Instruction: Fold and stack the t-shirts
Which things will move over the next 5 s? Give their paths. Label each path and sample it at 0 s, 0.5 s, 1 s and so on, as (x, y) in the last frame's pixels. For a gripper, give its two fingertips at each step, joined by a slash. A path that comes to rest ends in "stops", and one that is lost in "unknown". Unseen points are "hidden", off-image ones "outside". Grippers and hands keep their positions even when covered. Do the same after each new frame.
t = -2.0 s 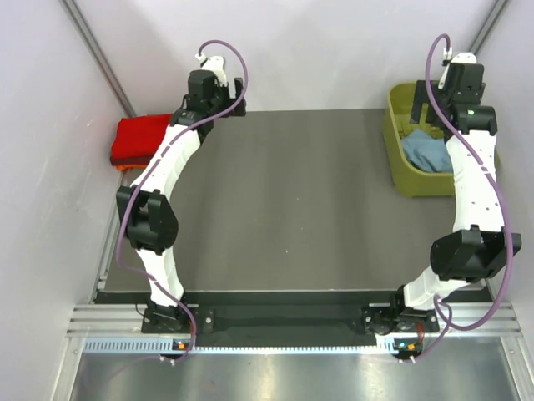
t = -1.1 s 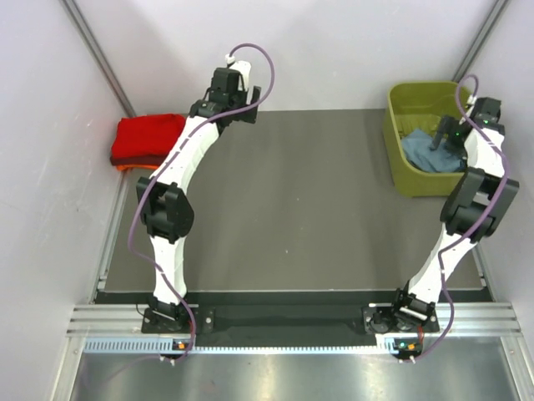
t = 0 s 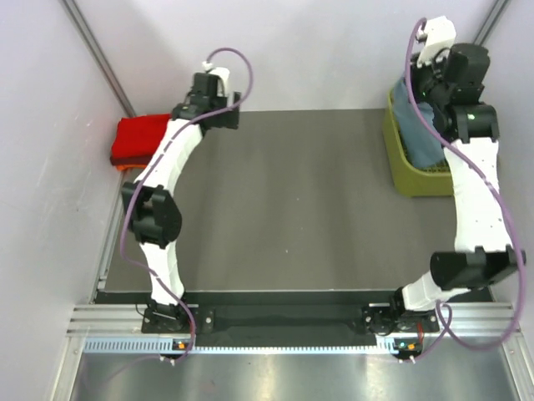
blue t-shirt: (421, 125) (384, 139) (329, 148) (269, 156) (259, 209) (261, 208) (264, 198) (275, 168) (280, 204) (286, 209) (286, 209)
robot's left gripper: (207, 118)/(234, 122) (189, 130)/(216, 128) (170, 131)/(198, 127) (167, 133)/(195, 128) (183, 161)/(207, 157) (199, 212)/(217, 205) (215, 189)/(215, 189) (209, 134)/(209, 134) (201, 211)/(218, 202) (199, 174)/(215, 168) (198, 176)/(213, 171)
robot's right gripper: (410, 79)/(411, 79) (353, 92)/(353, 92) (288, 78)/(289, 77) (285, 68)/(286, 67) (321, 180)/(321, 180) (322, 180)/(322, 180) (324, 175)/(325, 175) (338, 127)/(339, 127) (322, 195)/(331, 189) (322, 178)/(333, 173) (339, 170)/(347, 167)

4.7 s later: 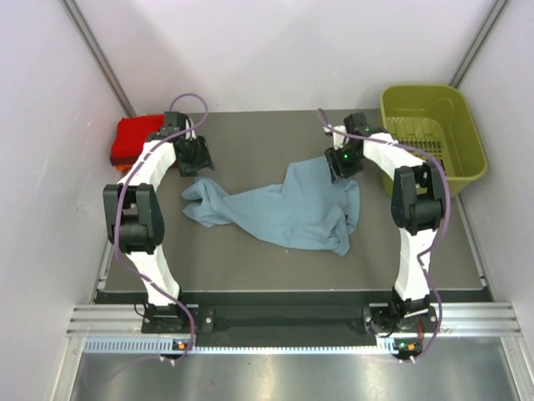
robot's right gripper: (334, 181)/(345, 177) (336, 172)/(344, 169) (335, 175)/(341, 173) (337, 176)/(337, 176) (316, 196)/(316, 196) (316, 217)/(324, 212) (329, 170)/(338, 168) (329, 159)/(339, 156) (330, 161)/(340, 158) (333, 160)/(342, 157) (335, 158)/(344, 156)

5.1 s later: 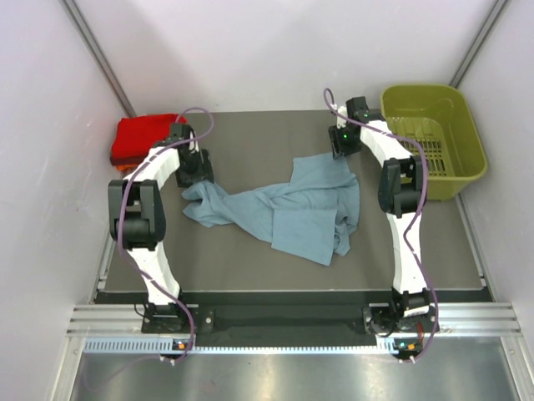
blue t-shirt: (289, 211) (289, 211) (289, 211) (289, 209) (296, 196) (298, 184) (291, 174) (285, 165) stops
robot's left gripper: (195, 187)/(213, 182) (199, 188)/(218, 184) (202, 188)/(220, 183) (199, 184)/(218, 181) (197, 185)/(216, 183) (206, 165)/(206, 165) (207, 151)/(210, 151) (209, 190)/(225, 184) (204, 184)/(219, 180) (209, 187)/(213, 185) (210, 195)/(210, 195)
robot's right gripper: (336, 158)/(345, 156) (342, 157)/(352, 154) (337, 157)/(340, 156) (336, 155)/(336, 155) (337, 106)/(337, 106) (343, 94)/(343, 94) (356, 80)/(356, 80) (350, 91)/(350, 91) (347, 93)/(347, 93) (343, 100)/(343, 100) (342, 100)/(342, 100)

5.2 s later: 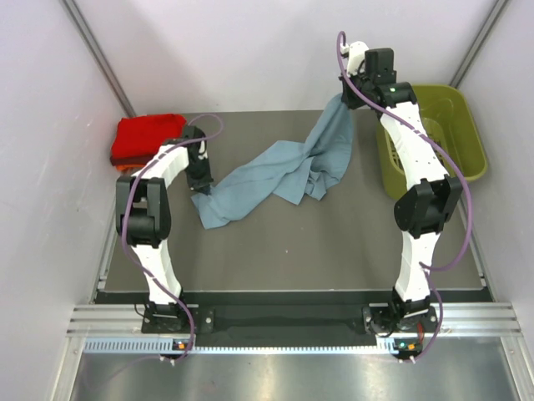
blue t-shirt: (285, 167) (284, 159) (281, 167) (278, 176) stops
robot's left gripper: (209, 193)/(209, 193) (199, 130)/(199, 130) (219, 223)/(238, 220) (207, 201)/(217, 198) (201, 222)/(218, 218) (206, 222)/(220, 218) (207, 221)/(220, 217) (213, 219)/(217, 218) (204, 221)/(215, 218) stops
robot's right gripper: (342, 100)/(342, 100) (353, 87)/(353, 87) (352, 89)/(352, 89) (350, 90)/(350, 90) (348, 94)/(348, 94) stops

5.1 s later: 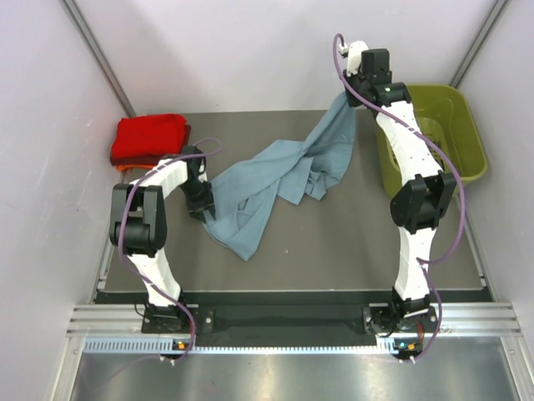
blue t-shirt: (278, 177) (278, 177) (278, 178) (278, 178) (281, 174) (299, 149) (310, 142) (309, 163) (309, 170) stops
robot's left gripper: (207, 221)/(215, 219) (206, 222)/(214, 220) (209, 222)/(214, 220) (211, 218)/(211, 218) (210, 214)/(210, 214) (193, 128)/(193, 128) (204, 144)/(204, 144) (223, 191)/(225, 192) (211, 198)/(218, 200) (218, 191)/(224, 193) (221, 191)/(221, 191)
robot's right gripper: (348, 96)/(348, 96) (347, 99)/(347, 99) (347, 100)/(347, 100) (347, 100)/(347, 100) (347, 100)/(347, 100) (375, 79)/(375, 79) (406, 52)/(406, 52) (361, 99)/(361, 99) stops

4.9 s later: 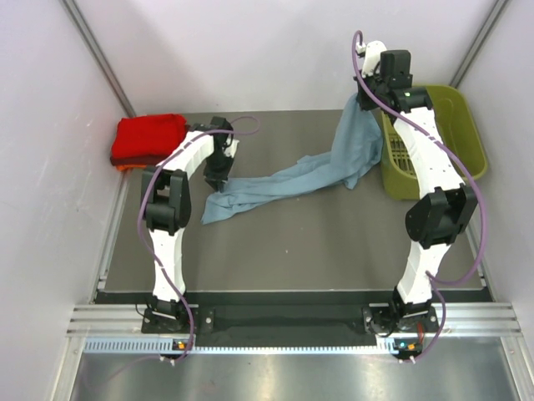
blue t-shirt: (309, 170) (309, 170) (309, 170) (309, 170) (309, 170) (305, 168) (291, 155) (302, 134) (341, 149) (316, 194) (310, 234)
robot's left gripper: (219, 191)/(222, 192) (219, 191)/(223, 191) (216, 191)/(221, 192) (222, 194)/(223, 194) (220, 198)/(225, 199) (218, 178)/(218, 178) (199, 124)/(199, 124) (172, 86)/(172, 86) (129, 92)/(129, 92) (101, 113)/(101, 113) (173, 161)/(173, 161)
robot's right gripper: (358, 99)/(358, 99) (358, 99)/(358, 99) (358, 99)/(358, 99) (356, 99)/(356, 99) (354, 99)/(354, 99) (354, 99)/(354, 99) (373, 75)/(373, 75) (451, 33)/(451, 33) outside outside (426, 89)/(426, 89)

